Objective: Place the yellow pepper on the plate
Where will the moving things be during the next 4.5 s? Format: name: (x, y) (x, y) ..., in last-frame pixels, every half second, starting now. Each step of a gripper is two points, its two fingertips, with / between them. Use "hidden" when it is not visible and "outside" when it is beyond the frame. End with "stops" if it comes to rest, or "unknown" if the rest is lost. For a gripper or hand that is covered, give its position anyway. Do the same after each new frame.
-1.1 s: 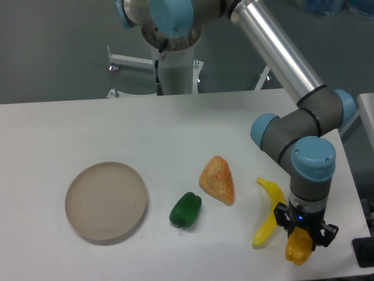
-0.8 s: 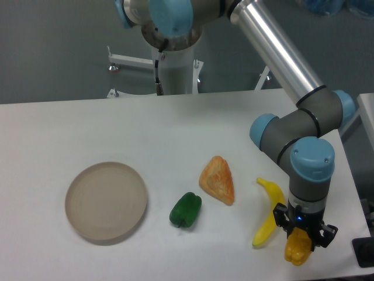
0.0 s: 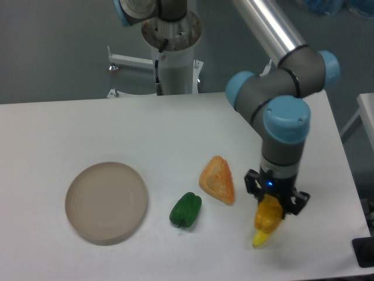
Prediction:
yellow pepper: (269, 215) (192, 194) (138, 189) (110, 187) (101, 186) (102, 187) (102, 189) stops
gripper: (283, 214)/(267, 206) (202, 191)/(186, 186) (148, 186)/(133, 183) (122, 184)/(107, 180) (111, 184)/(97, 180) (111, 185)/(97, 180) (111, 186)/(97, 181) (119, 187)/(91, 178) (163, 185)/(133, 176) (219, 183)/(188, 171)

